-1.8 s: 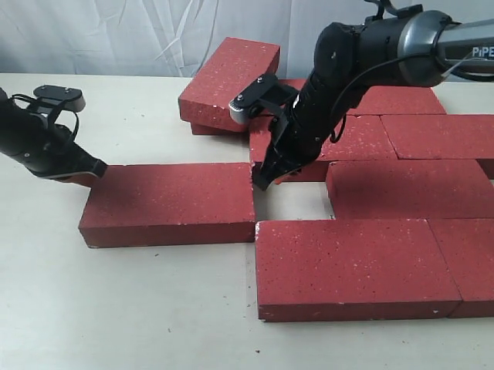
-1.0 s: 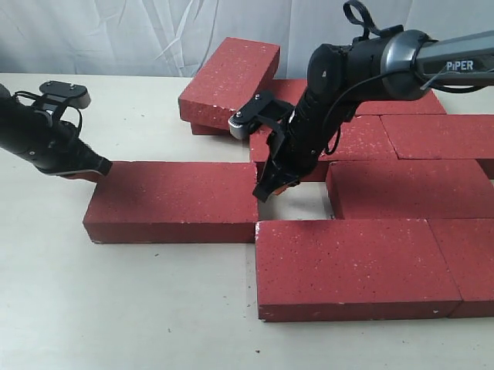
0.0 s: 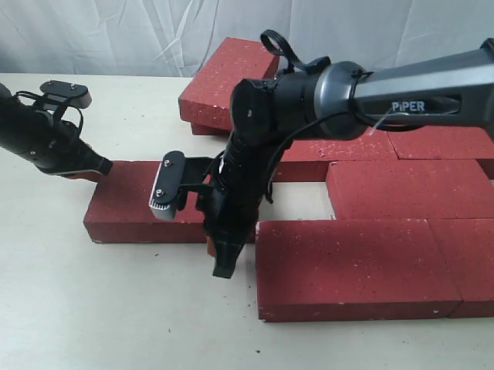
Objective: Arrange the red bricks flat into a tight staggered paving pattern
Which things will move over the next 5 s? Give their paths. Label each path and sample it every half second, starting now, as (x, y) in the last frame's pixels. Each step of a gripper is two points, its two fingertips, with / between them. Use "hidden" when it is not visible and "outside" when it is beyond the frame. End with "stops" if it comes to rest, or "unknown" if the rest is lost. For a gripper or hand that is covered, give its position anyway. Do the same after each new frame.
red brick: (175, 201) (176, 200) (177, 199) (178, 199) (178, 198) (179, 197) (184, 198) (194, 203) (195, 203) (198, 203) (206, 202)
robot's left gripper: (104, 177)/(104, 178) (105, 177)/(105, 177) (105, 176)/(106, 176) (105, 176)/(106, 176) (109, 174)/(109, 174) (112, 170)/(112, 170) (111, 171)/(112, 171) (118, 183)/(118, 183) (114, 170)/(114, 170) (112, 190)/(113, 190) (115, 189)/(115, 189)
robot's right gripper: (212, 254)/(212, 254) (226, 240)/(226, 240) (232, 225)/(232, 225) (291, 178)/(291, 178) (288, 180)/(288, 180) (244, 227)/(244, 227) (237, 243)/(237, 243) (244, 239)/(244, 239) (249, 238)/(249, 238) (313, 165)/(313, 165) (329, 150)/(329, 150)

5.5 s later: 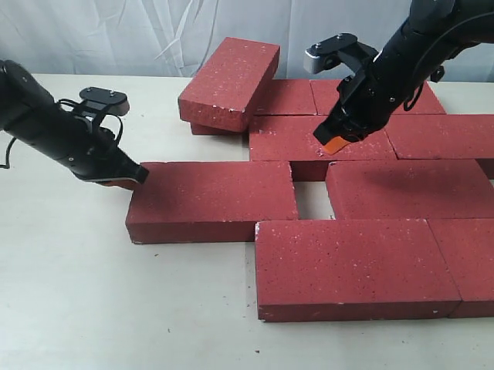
red brick: (214, 201) (234, 200) (252, 200) stops
robot's left gripper: (136, 184)/(136, 184) (155, 192)/(156, 192) (176, 192)/(176, 192) (182, 192)/(182, 193) (160, 186)/(160, 186) (160, 186)/(160, 187) (160, 187)/(160, 187) (155, 160)/(155, 160) (169, 133)/(169, 133) (183, 138)/(183, 138) (183, 139)/(183, 139)
robot's right gripper: (328, 149)/(328, 149) (327, 149)/(327, 149) (325, 147)/(325, 147) (320, 165)/(320, 165) (300, 172)/(300, 172) (302, 177)/(302, 177) (294, 166)/(294, 166) (297, 117)/(297, 117) outside (279, 39)/(279, 39) (280, 45)/(280, 45)

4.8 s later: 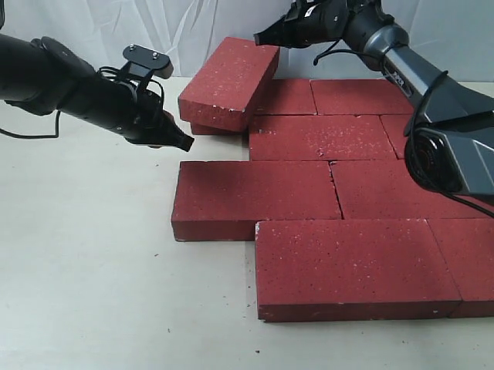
red brick: (230, 84) (230, 84) (230, 84) (223, 87) (217, 89) (217, 89) (210, 89) (198, 89) (186, 104) (183, 121) (182, 120)
robot's left gripper: (183, 139)/(183, 139) (183, 138)/(183, 138) (183, 138)/(183, 138) (177, 136)/(177, 136) (138, 110)/(139, 110) (164, 129)/(165, 129) (170, 136)/(171, 136) (160, 131)/(160, 131) (106, 118)/(107, 118) (82, 125)/(83, 125) (85, 156)/(85, 156)
robot's right gripper: (281, 34)/(281, 34) (280, 54)/(280, 54) (285, 39)/(285, 39) (271, 62)/(271, 62) (288, 23)/(288, 23) (283, 41)/(283, 41) (275, 49)/(275, 49) (261, 54)/(261, 54) (255, 67)/(255, 67) (284, 82)/(284, 82) (263, 102)/(263, 102)

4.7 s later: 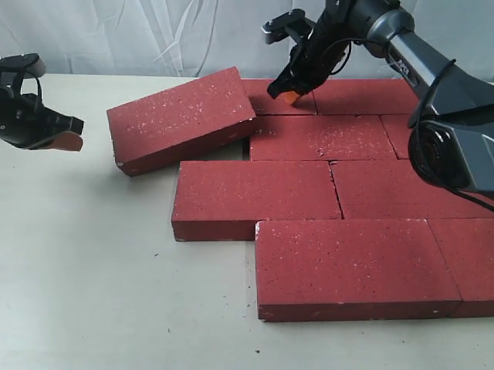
red brick: (182, 121) (182, 120) (168, 111) (147, 112) (126, 126) (115, 137) (118, 143) (124, 148) (132, 147) stops
robot's left gripper: (82, 143)/(82, 143) (105, 156)/(105, 156) (109, 144)/(109, 144) (55, 137)/(55, 137) (37, 134)/(37, 134) (45, 146)/(45, 146) (27, 141)/(27, 141) (51, 144)/(52, 144) (59, 143)/(59, 143) stops
robot's right gripper: (289, 98)/(289, 98) (255, 105)/(255, 105) (242, 100)/(242, 100) (202, 117)/(202, 117) (185, 136)/(185, 136) (203, 139)/(203, 139) (207, 134)/(207, 134) (206, 135)/(206, 135) (230, 102)/(230, 102) (277, 106)/(277, 106) (287, 138)/(287, 138)

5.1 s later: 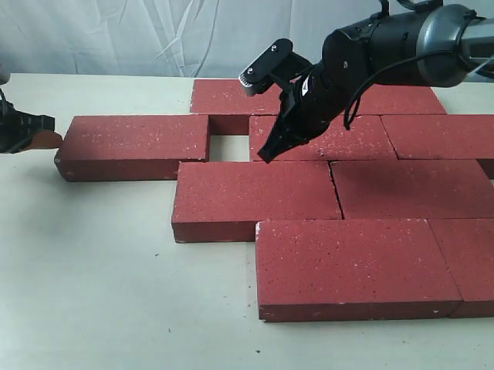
red brick: (135, 147) (154, 147) (169, 147) (178, 147) stops
robot's left gripper: (61, 141)/(62, 141) (80, 140)/(80, 140) (97, 141)/(97, 141) (108, 141)/(109, 141) (105, 140)/(105, 140) (100, 135)/(100, 135) (87, 121)/(87, 122) (91, 115)/(91, 115) (104, 109)/(104, 109) (114, 99)/(115, 99) (81, 19)/(82, 19)
robot's right gripper: (286, 137)/(286, 137) (282, 128)/(282, 128) (282, 128)/(282, 128) (282, 127)/(282, 127) (282, 127)/(282, 127) (282, 127)/(282, 127) (282, 115)/(282, 115) (321, 117)/(321, 117) (419, 104)/(419, 104) (485, 100)/(485, 100) outside

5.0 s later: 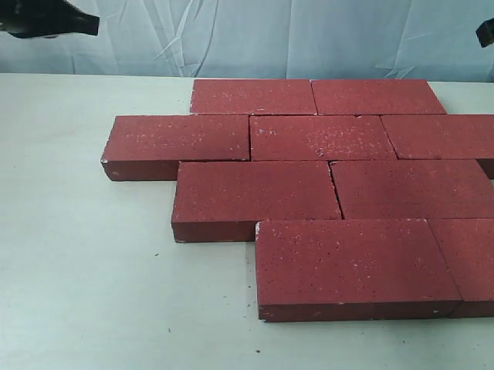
robot's left gripper: (81, 19)/(82, 19) outside outside outside outside outside outside outside outside stops

